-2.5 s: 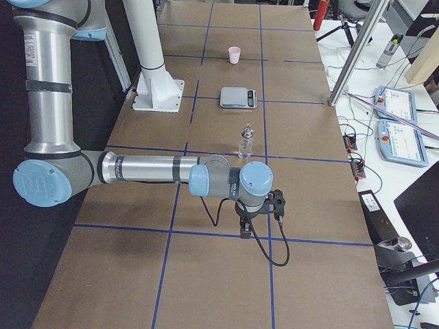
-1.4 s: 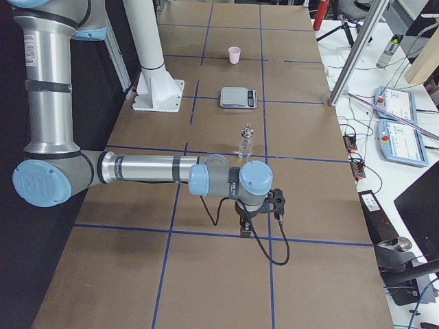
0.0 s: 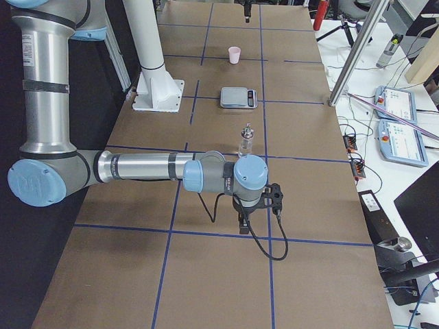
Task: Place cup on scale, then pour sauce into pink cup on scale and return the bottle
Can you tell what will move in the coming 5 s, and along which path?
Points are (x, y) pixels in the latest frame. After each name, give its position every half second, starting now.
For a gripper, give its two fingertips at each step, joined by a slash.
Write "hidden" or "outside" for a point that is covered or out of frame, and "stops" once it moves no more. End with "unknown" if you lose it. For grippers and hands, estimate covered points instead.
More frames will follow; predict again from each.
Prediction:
pink cup: (235, 55) (235, 55) (235, 55) (235, 55) (235, 55) (235, 55) (233, 50) (237, 50) (242, 63) (243, 73) (242, 81)
robot's left gripper: (250, 18)/(248, 23) (244, 30)/(245, 36) (238, 38)/(240, 44) (234, 43)/(236, 49) (234, 46)/(236, 53) (234, 50)/(235, 53) (233, 47)/(233, 48) (235, 44)/(235, 45) (242, 57)/(242, 58) (240, 75)/(240, 76) (239, 82)/(239, 82)
robot's right gripper: (242, 203)/(243, 228) (242, 202)/(243, 227) (242, 202)/(243, 226) (242, 203)/(243, 227) (242, 203)/(243, 228) (242, 203)/(243, 227) (243, 201)/(244, 226) (242, 201)/(243, 226) (244, 198)/(246, 222) stops

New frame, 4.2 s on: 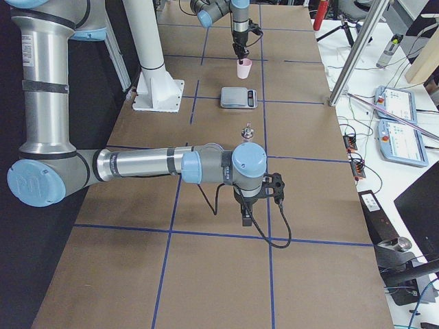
pink cup: (244, 69) (243, 76) (242, 83) (240, 86) (238, 86) stops
robot's left gripper: (241, 65)/(241, 65) (239, 80)/(240, 80) (239, 82)/(239, 82) (238, 81)/(238, 81) (236, 81)/(237, 81) (234, 82)/(234, 83) (230, 78)/(236, 83) (228, 57)/(234, 65) (237, 32)/(241, 38) (243, 14)/(245, 21) outside/(248, 4)
robot's right gripper: (244, 196)/(246, 220) (243, 196)/(245, 220) (244, 194)/(246, 218) (245, 193)/(248, 217) (246, 192)/(249, 216) (246, 192)/(249, 216) (247, 191)/(249, 215) (248, 175)/(252, 199) (239, 143)/(243, 165) (236, 113)/(235, 132) (230, 111)/(226, 128)

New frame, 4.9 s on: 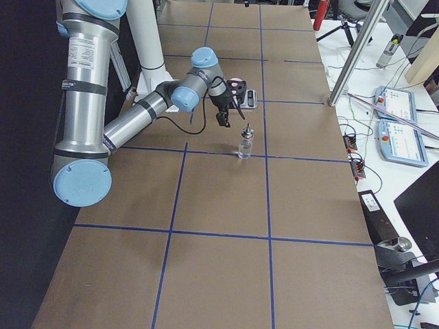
clear glass sauce bottle: (246, 143) (246, 143) (246, 143) (246, 143) (246, 143) (246, 143) (246, 143) (246, 143) (246, 143) (247, 139) (250, 133)
robot's left gripper: outside/(248, 7) outside outside outside/(251, 0) outside/(251, 4) outside/(253, 4) stops
robot's right gripper: (232, 110)/(229, 127) (224, 119)/(221, 134) (226, 127)/(226, 142) (228, 136)/(230, 150) (232, 138)/(234, 152) (235, 140)/(237, 153) (241, 140)/(243, 153) (246, 139)/(247, 153) (247, 138)/(249, 151) (249, 138)/(250, 152) (251, 139)/(252, 149)

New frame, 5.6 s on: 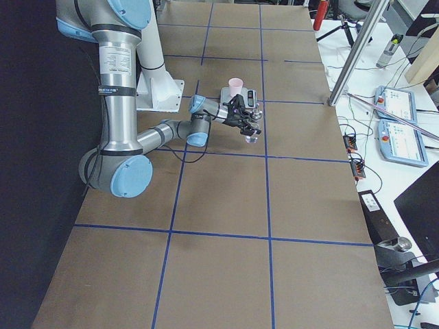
clear glass sauce bottle: (254, 125) (256, 110) (255, 98) (254, 92) (252, 88) (251, 90) (250, 92) (249, 93) (248, 92) (247, 90) (247, 87)
robot's left gripper: outside/(256, 1) outside/(253, 2) outside/(246, 2) outside/(248, 0) outside/(249, 0) stops
robot's right gripper: (258, 123)/(261, 132) (260, 110)/(263, 118) (261, 101)/(265, 105) (257, 92)/(260, 92) (256, 92)/(260, 88) (254, 94)/(257, 89) (254, 97)/(257, 91) (254, 96)/(256, 87) (253, 95)/(254, 85) (252, 93)/(252, 81) (252, 91)/(252, 79)

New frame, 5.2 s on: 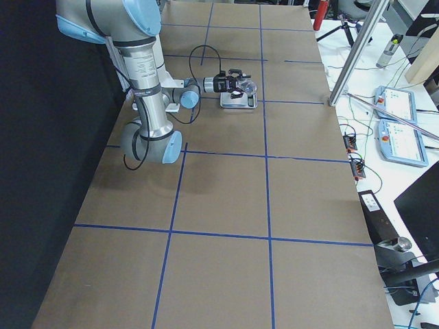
clear glass sauce bottle: (247, 86) (246, 85) (246, 83) (246, 88) (247, 93) (245, 95) (244, 97) (245, 103) (251, 115) (250, 124) (249, 132)
robot's right gripper: (252, 90)/(252, 78) (252, 87)/(251, 74) (252, 87)/(251, 75) (251, 90)/(251, 79) (251, 92)/(251, 84) (250, 94)/(251, 88) (249, 95)/(251, 92) (249, 103)/(251, 105) (256, 115)/(258, 122) (259, 127)/(260, 136) (256, 135)/(256, 145)

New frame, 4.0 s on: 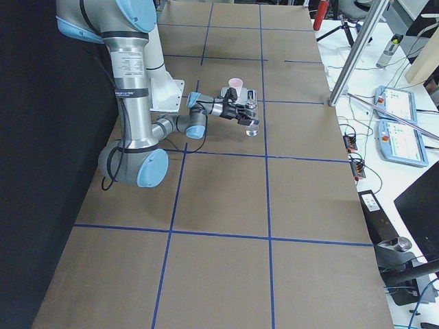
clear glass sauce bottle: (252, 117) (250, 125) (248, 133) (247, 140) (243, 140) (241, 140) stops
robot's right gripper: (257, 116)/(259, 123) (259, 129)/(260, 138) (256, 136)/(256, 145) (253, 139)/(251, 149) (248, 138)/(247, 147) (246, 139)/(246, 148) (246, 139)/(245, 148) (246, 138)/(245, 148) (245, 139)/(245, 148) (245, 139)/(244, 149) (244, 136)/(243, 149)

